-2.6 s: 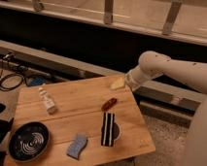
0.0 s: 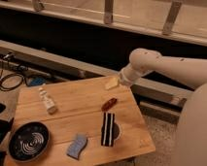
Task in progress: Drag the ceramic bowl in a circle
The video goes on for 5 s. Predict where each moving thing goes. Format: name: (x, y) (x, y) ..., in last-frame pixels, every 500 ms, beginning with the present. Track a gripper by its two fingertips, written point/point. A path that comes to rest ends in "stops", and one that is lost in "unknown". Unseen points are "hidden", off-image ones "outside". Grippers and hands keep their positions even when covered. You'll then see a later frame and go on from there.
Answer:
robot's right gripper: (105, 89)/(124, 86) (95, 89)/(114, 84) (88, 91)/(107, 84) (80, 96)/(99, 89) (65, 108)/(84, 99) (52, 116)/(72, 104) (47, 124)/(67, 109) (40, 127)/(61, 112) (40, 127)/(60, 112) (37, 128)/(57, 113) (34, 134)/(53, 120)

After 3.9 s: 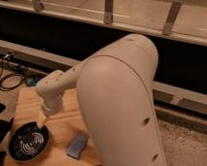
black ceramic bowl: (29, 142) (30, 141) (31, 139) (32, 138) (33, 137) (34, 135) (35, 134) (36, 132) (40, 131) (44, 130) (49, 128)
robot's right gripper: (40, 127)/(61, 112) (38, 127)/(57, 113) (35, 132)/(54, 118) (34, 138)/(53, 124) (38, 136)/(51, 126) (41, 133)/(48, 128) (45, 126)/(47, 125) (48, 121)/(49, 120) (51, 116)/(52, 115) stops

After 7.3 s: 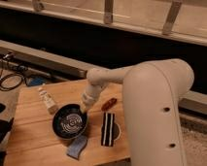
black ceramic bowl: (70, 122) (73, 116) (75, 111) (77, 107) (76, 106) (76, 105) (76, 104) (75, 104) (75, 102) (75, 100) (75, 99)
robot's right gripper: (82, 112)/(83, 111) (87, 105)/(88, 105) (88, 101)/(89, 101) (90, 98)/(91, 97) (90, 95)/(92, 95) (86, 97)/(88, 96) (85, 99)/(89, 98) (85, 96)/(89, 96) (86, 95)/(89, 95) (86, 94)/(88, 94) (85, 93)/(88, 92)

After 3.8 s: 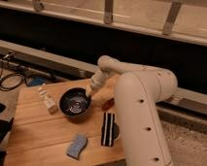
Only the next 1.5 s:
black ceramic bowl: (75, 103) (75, 101) (75, 99) (75, 98)
robot's right gripper: (86, 96)/(89, 96) (85, 95)/(88, 94) (85, 93)/(88, 93) (86, 92)/(88, 92)

